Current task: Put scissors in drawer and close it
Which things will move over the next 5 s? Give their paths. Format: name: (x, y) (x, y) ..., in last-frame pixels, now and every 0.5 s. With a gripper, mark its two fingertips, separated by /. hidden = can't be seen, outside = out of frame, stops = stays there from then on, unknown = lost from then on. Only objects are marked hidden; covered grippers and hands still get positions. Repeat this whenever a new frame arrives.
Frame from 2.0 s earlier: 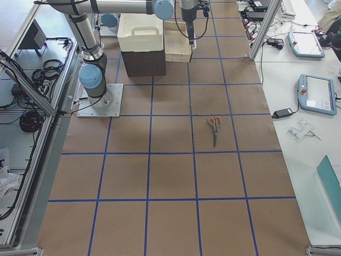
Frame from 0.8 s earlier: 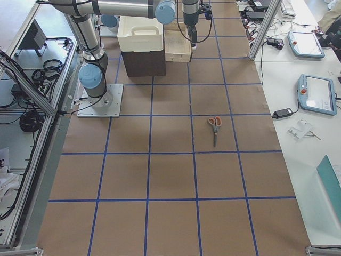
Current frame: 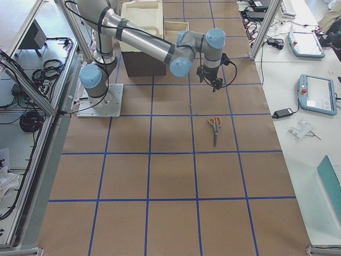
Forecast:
orange-handled scissors: (215, 128) (215, 128) (215, 128) (215, 128) (215, 128) (215, 128) (215, 128) (215, 128) (214, 121) (213, 108) (207, 80)
robot's right gripper: (202, 82)/(214, 91) (205, 107)/(220, 111) (208, 122)/(223, 122) (206, 129)/(220, 129) (206, 129)/(219, 130) (207, 130)/(219, 130) (208, 130)/(218, 130) (211, 131)/(216, 131) (213, 129)/(218, 129) (212, 115)/(217, 115) (205, 81)/(211, 81)

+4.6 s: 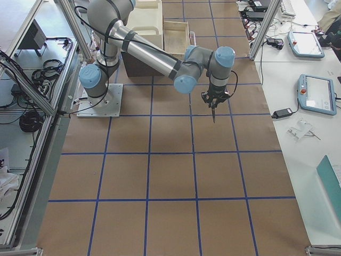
orange-handled scissors: (213, 104) (204, 70) (195, 39) (189, 38) (182, 37) (178, 37) (178, 39) stops
robot's right gripper: (210, 107)/(216, 107) (203, 69)/(208, 69) (192, 41)/(197, 41) (182, 33)/(187, 33) (177, 36)/(181, 36) (176, 37)/(180, 37) (174, 35)/(184, 35) (184, 33)/(198, 33) (193, 34)/(204, 39) (190, 32)/(195, 41) (183, 31)/(186, 41)

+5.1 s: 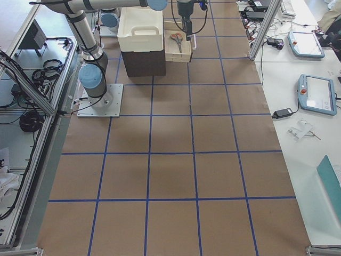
orange-handled scissors: (177, 41) (177, 41) (177, 41) (177, 41) (176, 41) (175, 41) (174, 40) (172, 40) (170, 40) (168, 40) hidden
wooden drawer with white handle: (177, 42) (177, 42) (177, 42) (177, 42) (176, 41) (175, 41) (174, 41) (171, 41) (169, 41) (166, 41) (164, 41)
robot's left gripper: outside (195, 8)/(198, 15) (198, 22)/(201, 30) (197, 32)/(200, 39) (195, 34)/(197, 42) (191, 34)/(193, 42) (189, 32)/(191, 40) (187, 32)/(190, 40) (184, 31)/(187, 39) (182, 30)/(184, 39) (178, 30)/(180, 38)

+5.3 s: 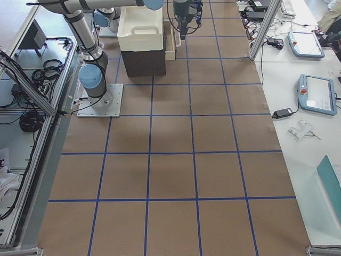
wooden drawer with white handle: (162, 41) (158, 40) (156, 40) (154, 40) stops
robot's left gripper: (176, 30)/(178, 38) (173, 29)/(175, 38) (171, 28)/(173, 37) (169, 28)/(170, 37) (168, 28)/(169, 37) (169, 27)/(170, 36) (184, 16)/(186, 24) outside/(199, 3) outside outside outside

